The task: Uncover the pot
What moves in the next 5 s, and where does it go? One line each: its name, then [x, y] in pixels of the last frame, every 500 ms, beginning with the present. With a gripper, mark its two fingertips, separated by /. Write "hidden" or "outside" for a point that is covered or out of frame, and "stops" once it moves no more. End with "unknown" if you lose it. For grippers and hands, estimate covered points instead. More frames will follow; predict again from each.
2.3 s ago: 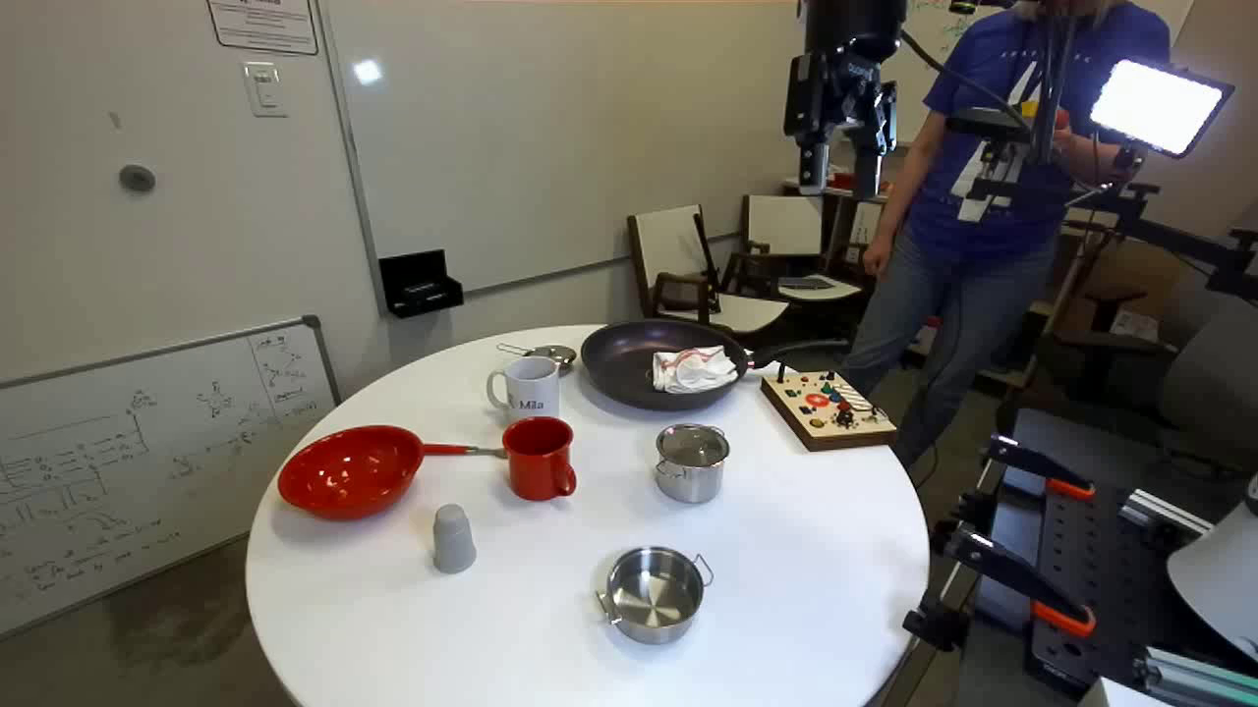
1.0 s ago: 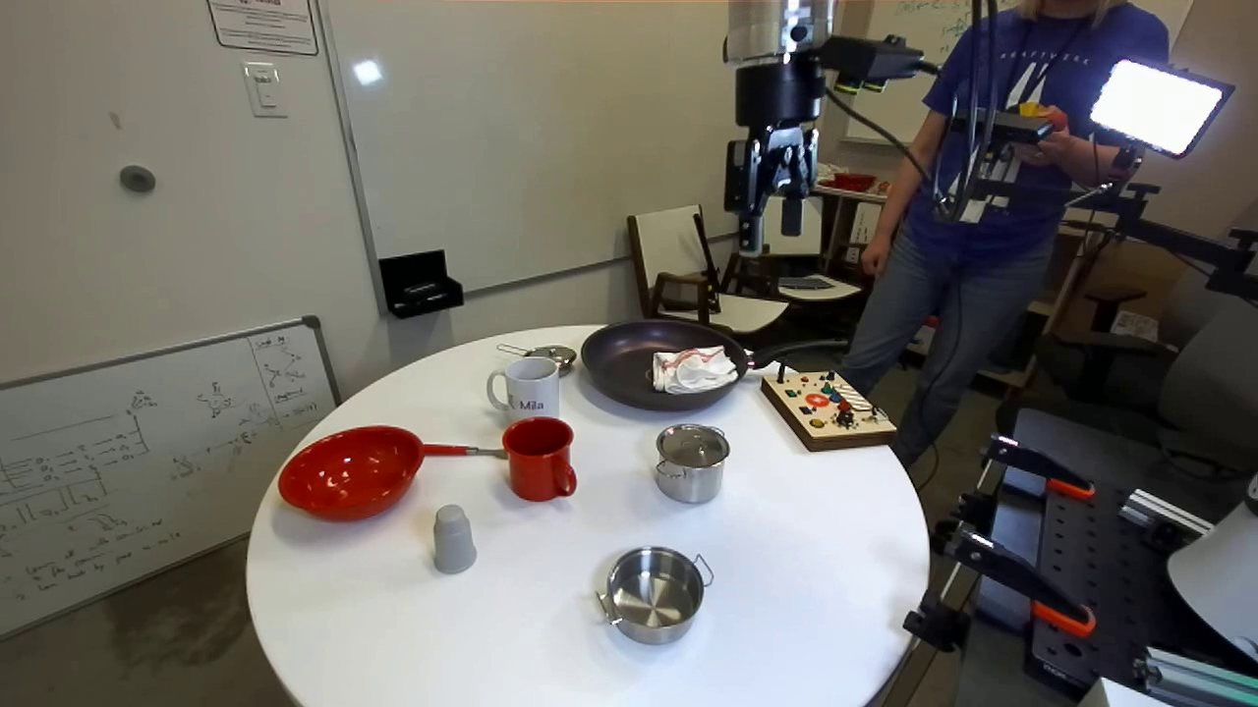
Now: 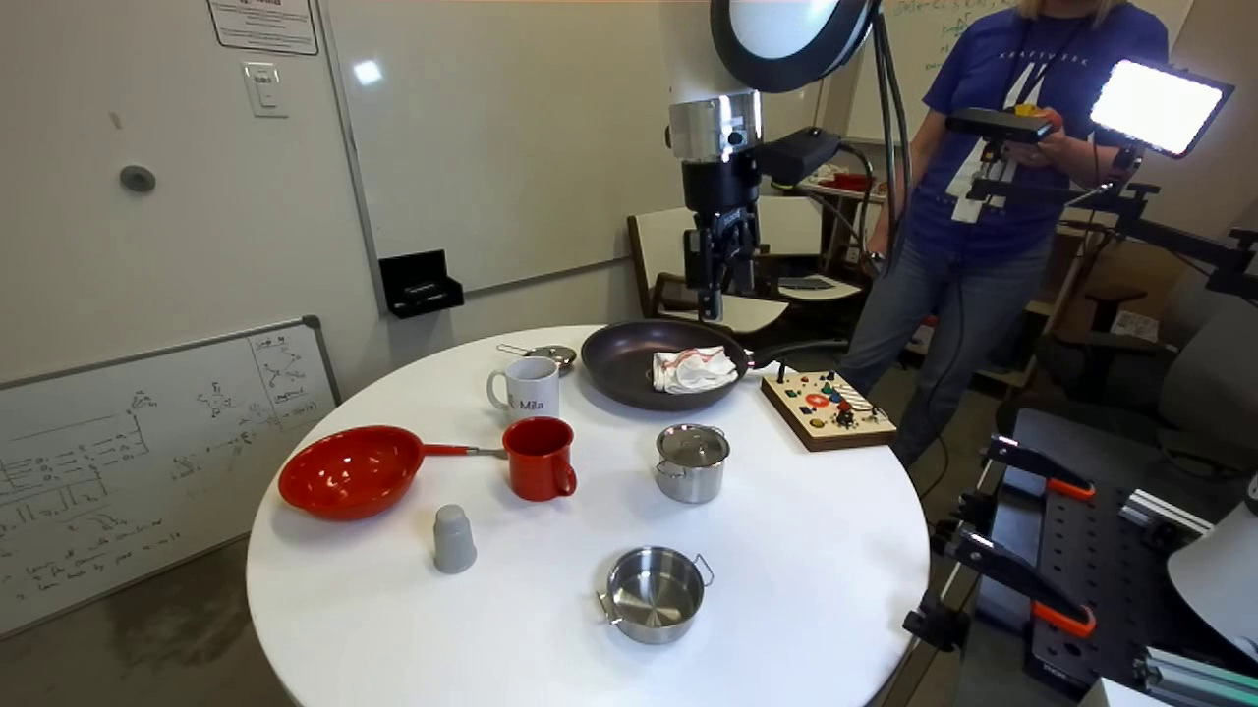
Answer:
gripper: [740, 289]/[711, 318] [714, 286]/[709, 316] [678, 310]/[695, 340] [679, 349]/[699, 372] [679, 357]/[681, 382] [686, 370]/[682, 396] [694, 380]/[692, 407] [713, 408]/[718, 444] [707, 404]/[714, 441] [688, 397]/[695, 433] [688, 409]/[694, 443]

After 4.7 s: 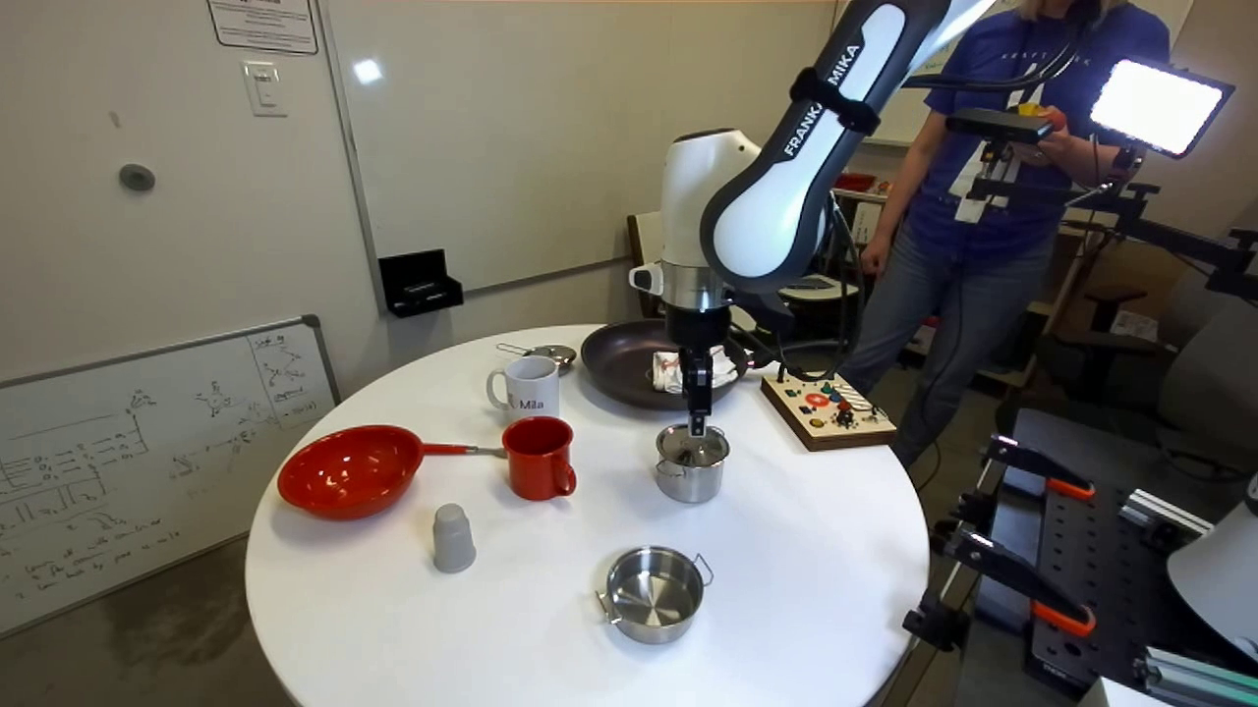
small steel pot lid: [692, 446] [692, 446] [692, 446] [692, 446] [692, 446] [692, 447] [690, 448] [690, 446] [690, 443] [691, 433] [704, 421]
gripper: [687, 398]/[694, 433] [689, 414]/[695, 448] [689, 416]/[695, 450] [691, 419]/[697, 454] [693, 426]/[700, 460] [692, 433]/[695, 456] [689, 435]/[691, 450] [688, 440]/[688, 442] [691, 439]/[691, 441] [686, 425]/[687, 428] [701, 413]/[701, 415]

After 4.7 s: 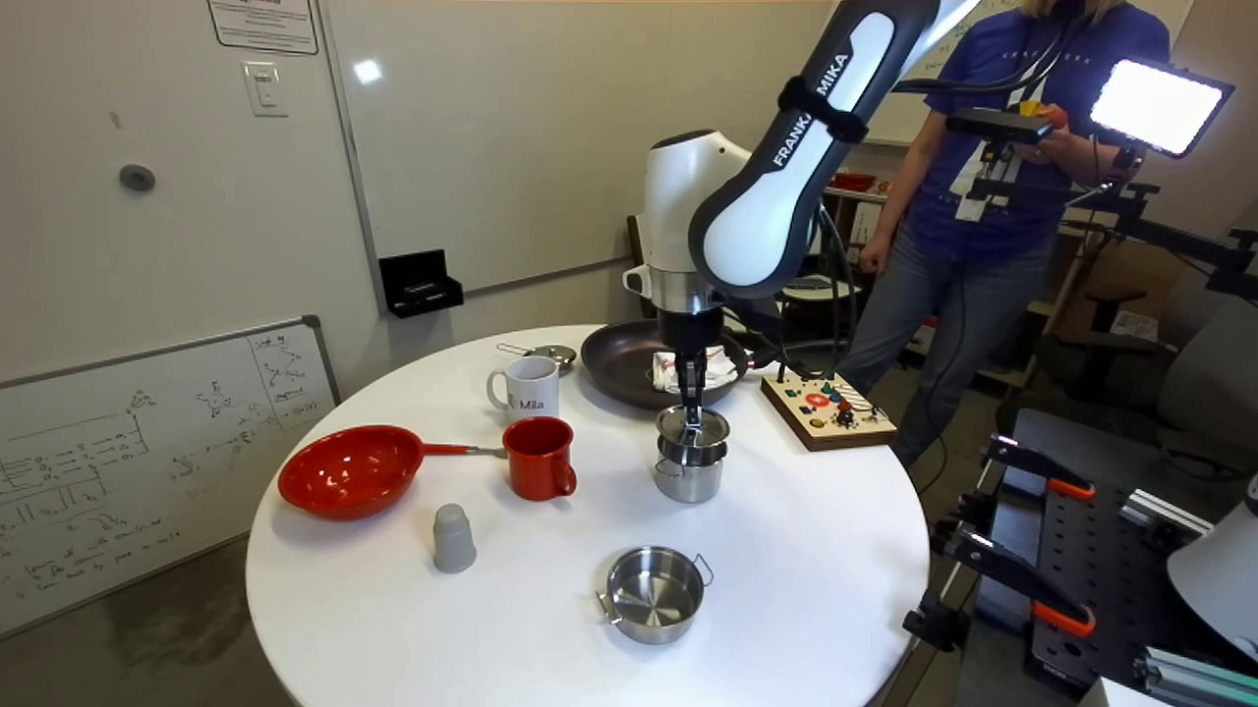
small steel pot lid: [692, 426] [715, 416] [739, 407] [742, 408] [745, 409] [746, 412] [739, 424] [735, 442] stops
gripper: [690, 420]/[690, 422] [713, 408]/[713, 410] [736, 403]/[736, 405] [762, 389]/[762, 391] [758, 397]/[758, 399] [745, 407]/[744, 409] [740, 415]/[739, 417] [741, 414]/[735, 428] [744, 397]/[731, 425] [754, 380]/[740, 408] [760, 360]/[747, 388]

